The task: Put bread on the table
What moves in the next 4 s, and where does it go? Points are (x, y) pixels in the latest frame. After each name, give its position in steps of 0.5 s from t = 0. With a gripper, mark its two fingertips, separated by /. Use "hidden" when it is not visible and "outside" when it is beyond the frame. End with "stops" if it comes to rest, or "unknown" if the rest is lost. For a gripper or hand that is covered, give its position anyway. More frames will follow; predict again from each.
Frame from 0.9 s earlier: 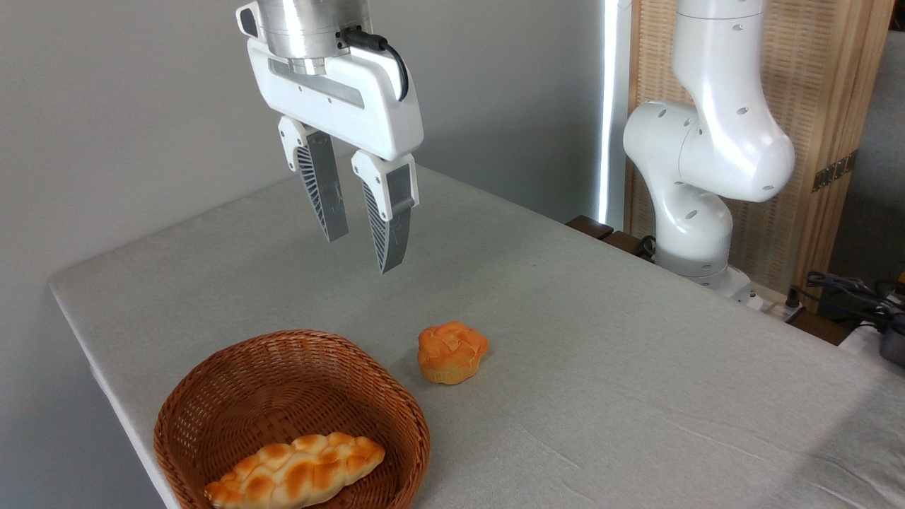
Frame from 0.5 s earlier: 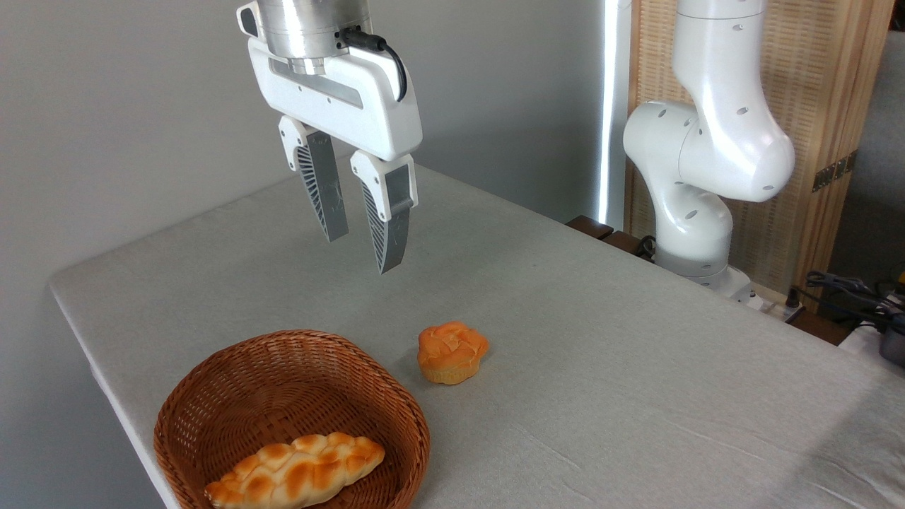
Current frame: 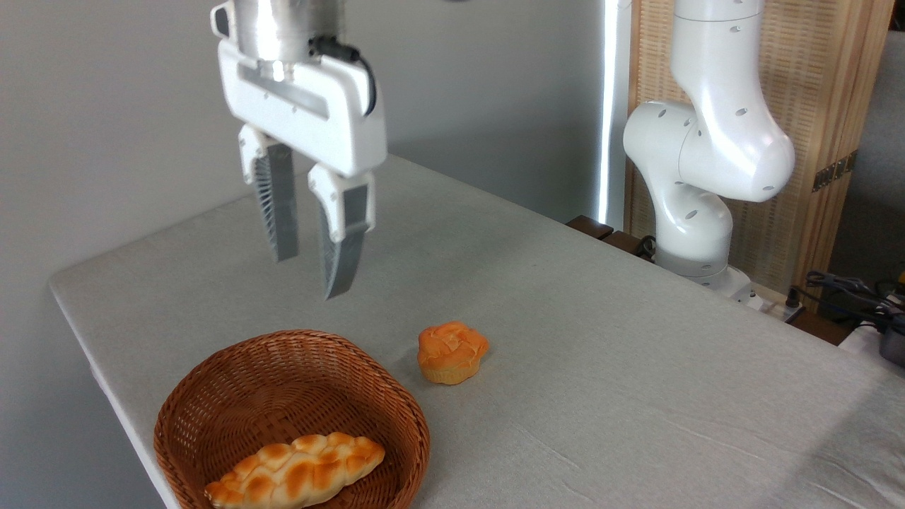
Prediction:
braided bread loaf: (296, 472) (296, 472) (296, 473) (309, 465) (371, 424) (433, 383) (496, 357) (519, 370) (544, 397)
robot gripper: (287, 260)/(337, 296) (254, 373)/(297, 418) (281, 422)/(308, 468) (315, 452)/(329, 497) (374, 406)/(393, 442) (434, 360)/(457, 387) (493, 330)/(520, 350) (505, 347)/(540, 373) (491, 348)/(535, 381)

